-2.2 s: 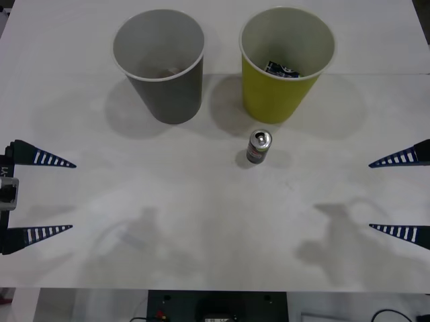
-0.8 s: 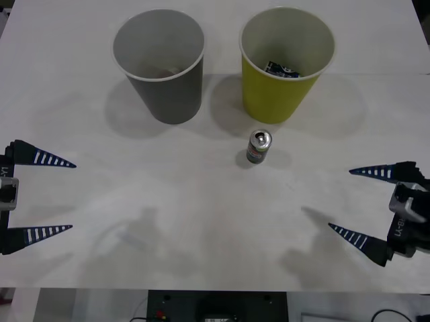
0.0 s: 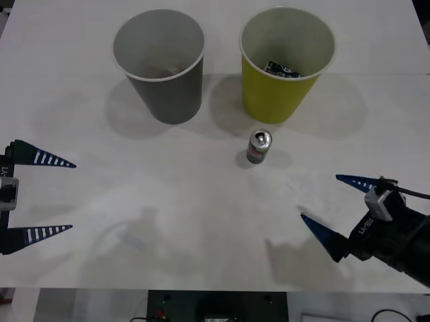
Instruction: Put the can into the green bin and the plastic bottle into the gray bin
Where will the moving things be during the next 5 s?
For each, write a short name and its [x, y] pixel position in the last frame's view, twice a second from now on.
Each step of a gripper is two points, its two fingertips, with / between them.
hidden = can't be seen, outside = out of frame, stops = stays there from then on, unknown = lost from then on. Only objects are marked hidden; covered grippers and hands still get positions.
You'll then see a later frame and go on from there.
robot's right gripper: [304, 214]/[337, 178] [290, 201]/[327, 176] [275, 193]/[313, 173] [262, 182]/[300, 165] [250, 175]/[287, 160] [240, 162]/[277, 150] [233, 150]/[270, 139] [232, 144]/[267, 134] [245, 140]/[251, 138] [246, 140]/[249, 139] [251, 145]/[253, 143]

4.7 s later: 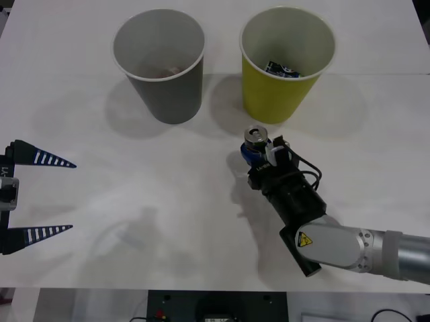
black Pepsi can: [255, 144] [264, 148] [276, 151] [304, 145] [339, 130] [364, 102] [366, 71] [332, 38] [306, 27] [292, 46] [282, 60]
robot's right gripper: [248, 141]/[250, 140] [254, 148]/[256, 145] [267, 152]/[268, 149] [290, 146]/[292, 143] [324, 133]/[326, 131] [357, 113]/[359, 110] [353, 74]/[356, 72] [323, 35]/[326, 33] [291, 21]/[294, 19] [283, 26]/[300, 11] [288, 28]/outside

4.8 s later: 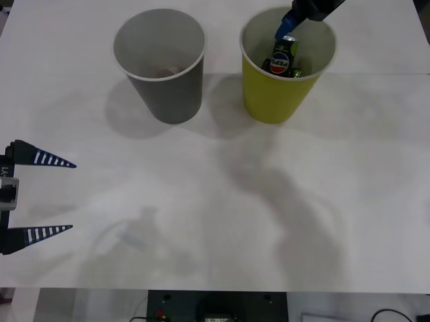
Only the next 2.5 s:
black Pepsi can: [283, 58] [280, 63] [277, 68] stops
robot's right gripper: [279, 33]/[312, 5] [300, 15]/outside [320, 51]/[348, 15] [341, 109]/[362, 64] [360, 155]/[370, 103] [372, 183]/[377, 131]

